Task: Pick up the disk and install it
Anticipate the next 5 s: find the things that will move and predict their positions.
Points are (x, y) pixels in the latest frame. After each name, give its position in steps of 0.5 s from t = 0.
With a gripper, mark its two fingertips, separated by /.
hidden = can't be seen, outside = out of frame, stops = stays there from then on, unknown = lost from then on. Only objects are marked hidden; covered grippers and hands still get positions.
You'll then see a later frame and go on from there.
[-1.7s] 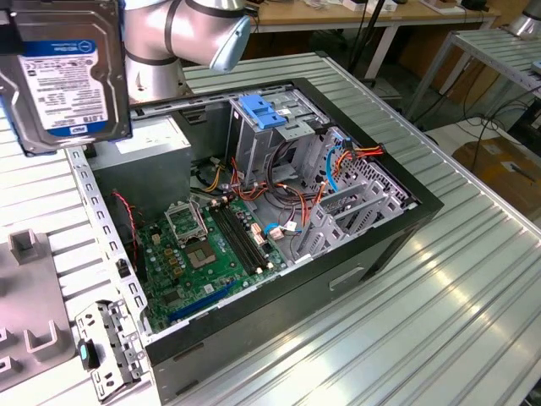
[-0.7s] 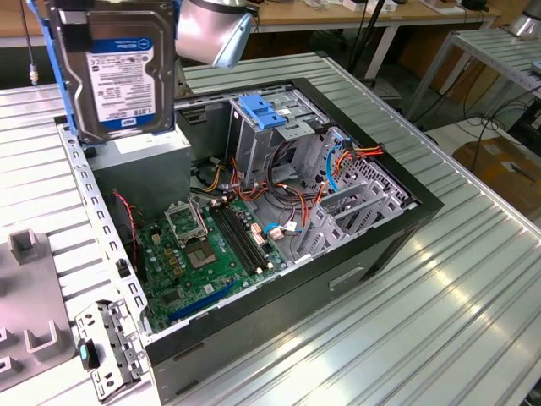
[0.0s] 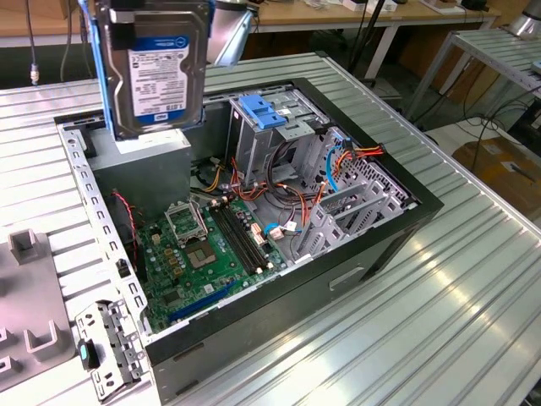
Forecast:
hard disk in blue caddy: (152, 67) (179, 65) (195, 64) (195, 65) (196, 66) (198, 68) (200, 70) (202, 72) (205, 75) (211, 82) (218, 91)
gripper: (116, 34)/(124, 48) (149, 32)/(158, 46) (161, 32)/(171, 46) (163, 32)/(172, 46) (163, 33)/(173, 47) (165, 35)/(175, 49) (166, 37)/(177, 51) (168, 39)/(178, 53) (171, 42)/(181, 57) (177, 49)/(188, 65) (185, 60)/(197, 76)

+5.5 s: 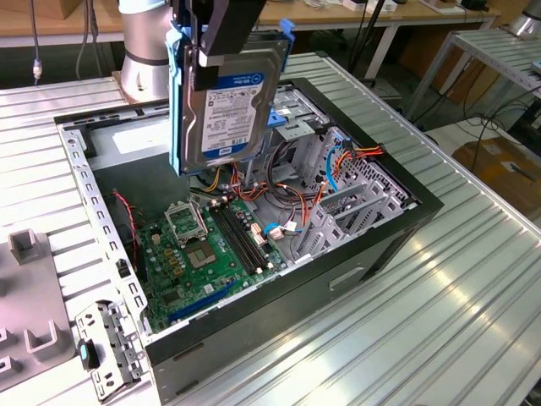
hard disk in blue caddy: (227, 101) (238, 102) (249, 103) (258, 104) (261, 107) (264, 110) (267, 114) (270, 117) (279, 115) (288, 114) (297, 113)
gripper: (195, 72)/(208, 89) (212, 74)/(225, 91) (227, 73)/(241, 90) (229, 73)/(242, 90) (229, 73)/(243, 90) (229, 73)/(243, 90) (231, 74)/(244, 91) (242, 87)/(256, 105) (256, 86)/(270, 104) (274, 83)/(290, 100) (280, 82)/(296, 98)

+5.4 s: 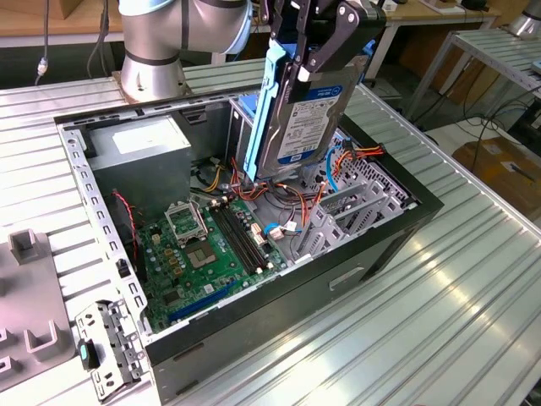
hard disk in blue caddy: (304, 112) (304, 112) (310, 117) (321, 123) (338, 125) (349, 129) (358, 134) (367, 139) (372, 144) (371, 147) (371, 151)
gripper: (281, 82)/(296, 98) (281, 82)/(296, 98) (285, 86)/(300, 103) (296, 94)/(312, 111) (319, 95)/(335, 111) (330, 105)/(347, 121) (346, 110)/(363, 126) (359, 114)/(375, 129) (362, 118)/(377, 133) (361, 121)/(376, 136) (361, 126)/(376, 141)

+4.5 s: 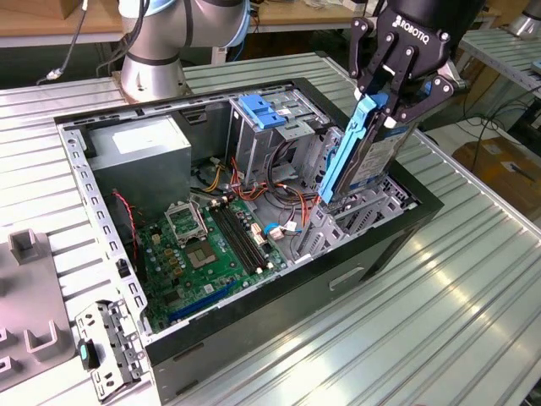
hard disk in blue caddy: (371, 147) (371, 151) (371, 155) (370, 157) (369, 159) (368, 161) (367, 163) (366, 164) (365, 165) (354, 186) (341, 212)
gripper: (361, 121)/(376, 136) (361, 126)/(376, 141) (361, 130)/(377, 145) (360, 133)/(376, 148) (359, 136)/(374, 151) (357, 139)/(372, 153) (356, 141)/(371, 155) (355, 143)/(370, 157) stops

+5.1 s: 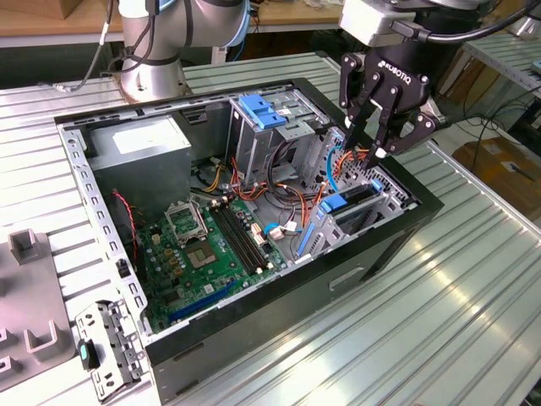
gripper: (351, 145)/(370, 163) (348, 151)/(366, 169) (352, 169)/(353, 169) (349, 176)/(349, 176) (347, 179)/(347, 179) (347, 179)/(347, 180) (347, 179)/(347, 180) (348, 179)/(349, 179) (349, 179)/(349, 179) (353, 177)/(354, 177) (365, 172)/(365, 172)

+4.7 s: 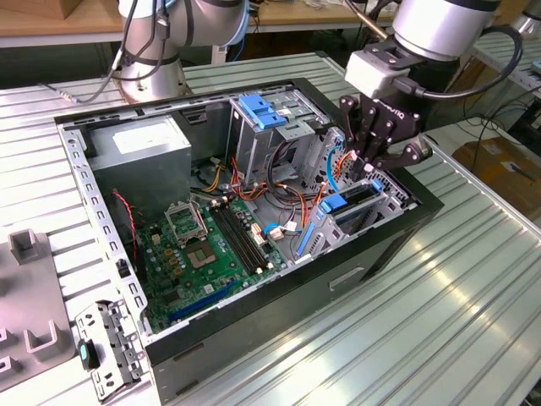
gripper: (358, 175)/(358, 175) (368, 171)/(368, 171) (369, 170)/(370, 170) (378, 166)/(378, 166) (387, 160)/(387, 161) (388, 159)/(389, 160) (389, 159)/(389, 159) (390, 157)/(390, 158) (391, 157)/(391, 157) (391, 157)/(391, 157) (390, 145)/(390, 145)

